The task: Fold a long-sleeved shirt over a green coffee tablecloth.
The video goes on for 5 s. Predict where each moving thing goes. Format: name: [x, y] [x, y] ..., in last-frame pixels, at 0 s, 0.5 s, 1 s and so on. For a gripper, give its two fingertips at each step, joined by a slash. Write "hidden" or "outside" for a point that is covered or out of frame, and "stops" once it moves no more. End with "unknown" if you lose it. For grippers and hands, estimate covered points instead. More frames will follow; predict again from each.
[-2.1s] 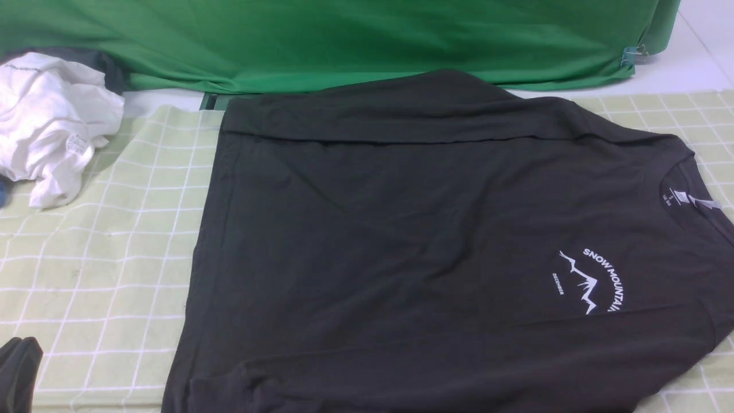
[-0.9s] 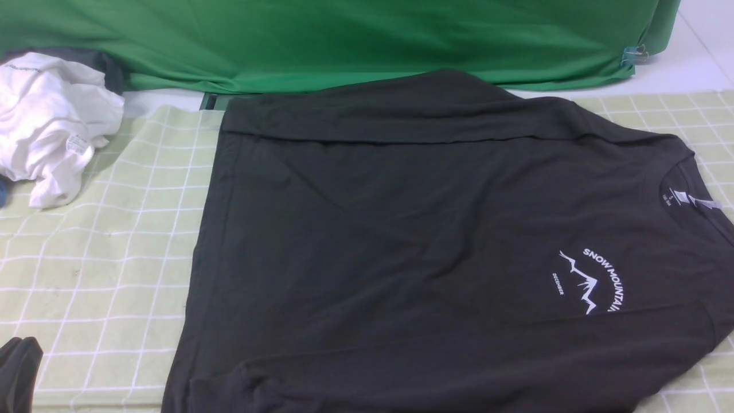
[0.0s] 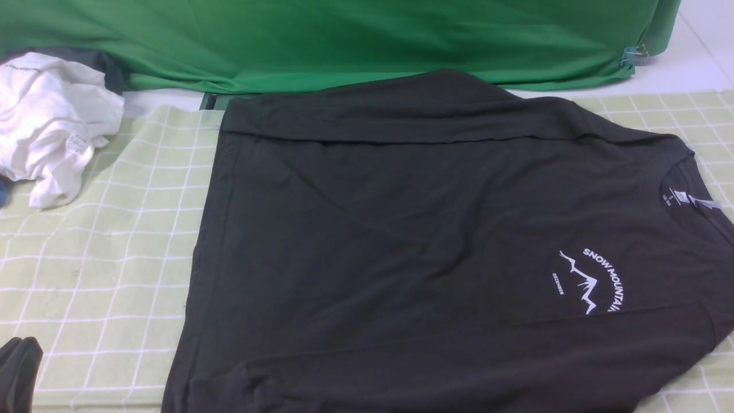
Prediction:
robot's left gripper: [19, 349]/[24, 349] [14, 335]/[19, 335] outside outside [106, 281]/[110, 280] [220, 387]/[229, 386] [198, 381]/[231, 380] [185, 377]/[221, 378] [196, 388]/[232, 385] [203, 385]/[231, 383] [206, 385]/[215, 385]
robot's right gripper: outside outside outside outside outside outside [725, 326]/[731, 324] [724, 326]/[733, 322] [718, 311]/[730, 307] [712, 295]/[726, 290] [711, 295]/[727, 290]

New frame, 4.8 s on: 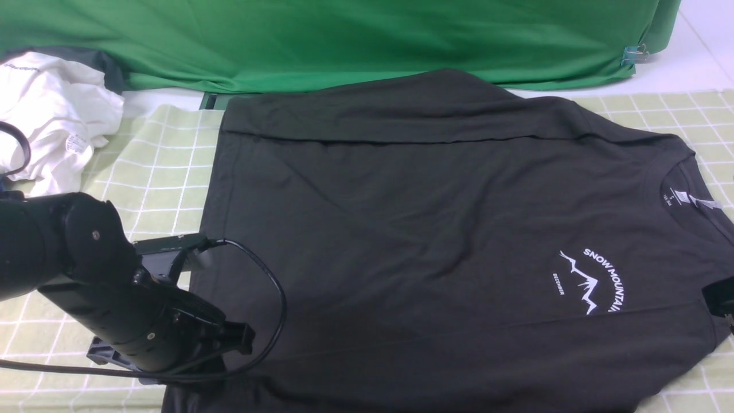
dark grey long-sleeved shirt: [438, 259] [438, 259] [438, 258] [431, 248] [424, 237] stops
robot's left gripper: [207, 382]/[221, 381] [204, 392]/[213, 392] [212, 372]/[213, 372] [205, 238]/[207, 237] [215, 142]/[216, 142] [231, 181]/[233, 181] [220, 126]/[243, 118] [226, 137]/[242, 120] [234, 137]/[248, 119] [227, 119]/[239, 99] [230, 104]/[231, 102]
robot's right gripper: [712, 295]/[727, 290] [710, 294]/[727, 289] [709, 294]/[728, 288] [708, 294]/[729, 287] [707, 295]/[730, 287] [706, 295]/[731, 287] [704, 286]/[730, 278] [703, 283]/[729, 277] [701, 272]/[727, 265] [697, 246]/[723, 240] [696, 237]/[723, 231]

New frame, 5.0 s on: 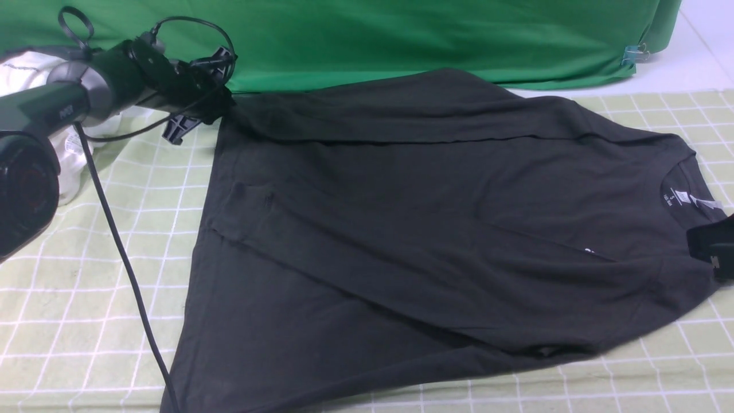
dark grey long-sleeved shirt: [422, 235] [422, 235] [424, 238] [425, 241] [427, 244] [427, 244] [428, 244] [432, 243] [436, 242] stops
robot's left gripper: [230, 104]/[231, 102] [239, 101]/[239, 100] [247, 39]/[247, 38] [211, 94]/[212, 93] [217, 253]/[218, 253] [166, 302]/[180, 300] outside outside [182, 395]/[185, 395] [176, 367]/[179, 367] [177, 364]/[179, 364]
robot's right gripper: [696, 237]/[723, 231] [695, 233]/[722, 227] [696, 219]/[720, 214] [712, 214]/[713, 214] [712, 213]/[713, 212] [711, 224]/[715, 223] [711, 224]/[716, 223] [711, 224]/[716, 223] [683, 330]/[704, 318] [578, 378]/[591, 350] [563, 369]/[577, 337]

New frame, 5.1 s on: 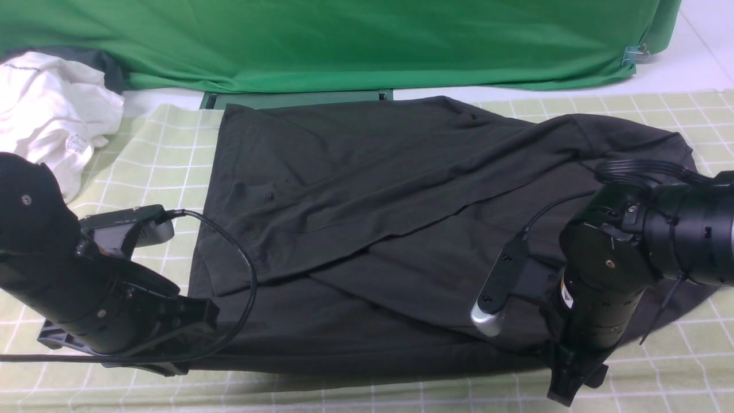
dark grey long-sleeved shirt: [439, 241] [439, 241] [445, 247] [457, 276] [469, 274] [471, 250] [470, 228] [462, 216] stops
robot's left gripper: [177, 363]/[179, 363] [178, 361]/[180, 361] [177, 353]/[179, 353] outside [179, 346]/[182, 346] [211, 194]/[213, 194] [240, 172]/[242, 172] [242, 159]/[244, 158] [240, 165]/[242, 164] [221, 98]/[245, 86] [225, 54]/[251, 42]
robot's right gripper: [560, 374]/[573, 342] [532, 362]/[542, 329] [536, 357]/[537, 353] outside [589, 411]/[592, 407] [566, 230]/[570, 227] [529, 168]/[532, 165] [517, 159]/[520, 156] [508, 163]/[516, 157] [504, 125]/[528, 108] [574, 76]/[575, 76]

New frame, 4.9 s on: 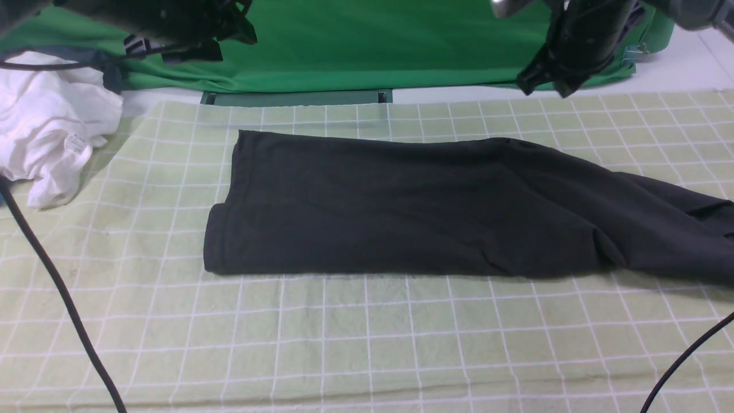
dark grey long-sleeved shirt: [462, 213] [462, 213] [462, 213] [462, 213] [462, 213] [463, 212] [464, 210] [466, 211] [467, 211] [479, 213] [508, 217]
robot's left gripper: [223, 50]/[252, 36] [229, 71]/[240, 67] [227, 78]/[237, 75] [225, 80]/[237, 77] [224, 81]/[237, 78] [224, 81]/[238, 77] [223, 79]/[238, 75] stops
robot's right gripper: [560, 87]/[564, 84] [732, 64]/[732, 64] outside [713, 279]/outside [733, 267]/outside outside outside outside outside [720, 250]/outside [732, 244]/outside

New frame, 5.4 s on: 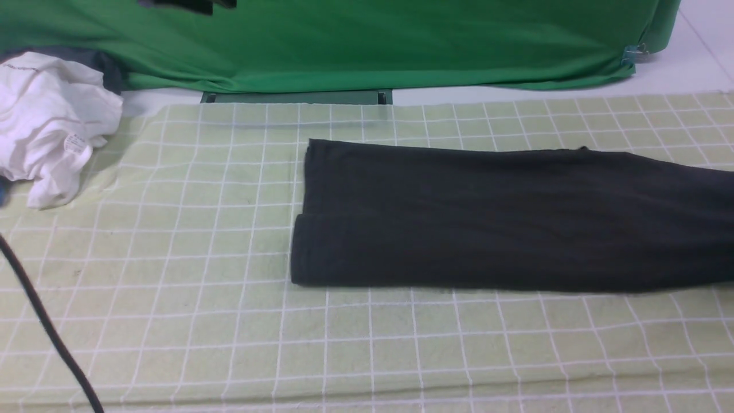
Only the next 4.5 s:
dark grey long-sleeved shirt: [532, 220] [534, 215] [471, 215] [441, 216] [438, 216] [438, 216] [438, 216] [439, 216] [446, 224] [461, 242]
robot's left gripper: outside outside outside outside outside [261, 232]/[283, 230] [276, 260]/[297, 256] [306, 256]/[321, 252] [312, 297]/[313, 296] [310, 312]/[312, 311]
robot's right gripper: outside outside [435, 106]/[439, 107] [322, 174]/[344, 175] [472, 140]/[507, 132] [599, 197]/[642, 186] [573, 293]/[613, 283] [555, 289]/[576, 283] [575, 296]/[578, 295] [597, 327]/[600, 326]

